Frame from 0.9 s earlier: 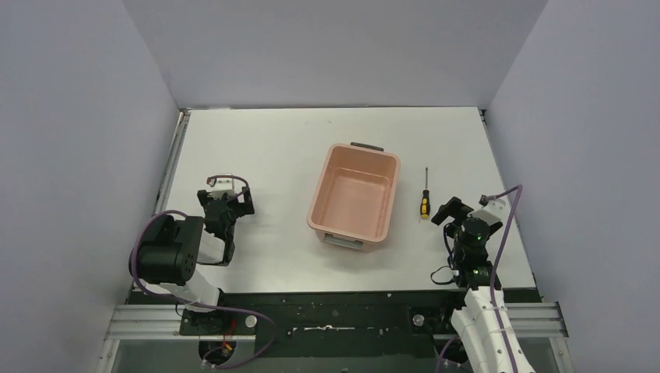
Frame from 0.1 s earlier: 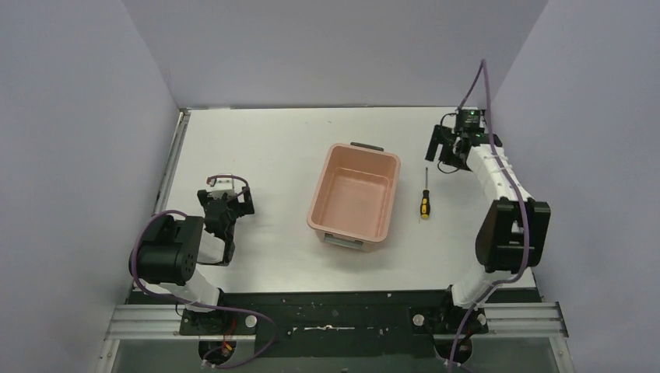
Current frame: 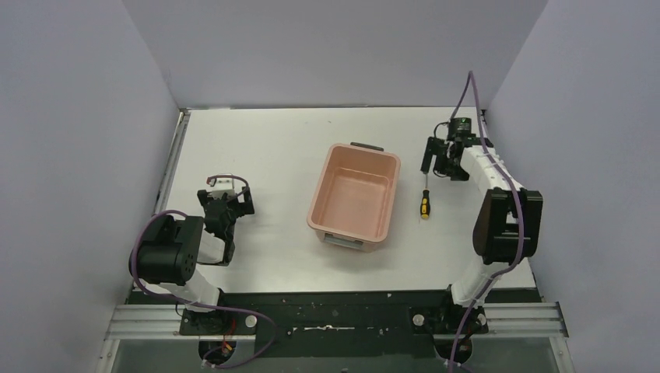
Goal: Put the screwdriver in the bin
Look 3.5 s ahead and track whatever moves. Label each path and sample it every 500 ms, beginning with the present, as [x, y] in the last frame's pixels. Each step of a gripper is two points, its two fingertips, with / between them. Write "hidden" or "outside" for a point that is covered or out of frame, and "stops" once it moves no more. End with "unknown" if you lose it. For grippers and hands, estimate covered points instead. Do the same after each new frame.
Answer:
black and yellow screwdriver: [425, 196] [432, 168] [429, 141] [375, 178] [350, 209] stops
right gripper: [424, 171]/[463, 179] [429, 157]/[451, 162] [424, 143]/[432, 144] [370, 182]/[378, 182] [346, 213]/[356, 212] [341, 194]/[375, 193] [390, 178]/[439, 182] [419, 199]/[468, 209]

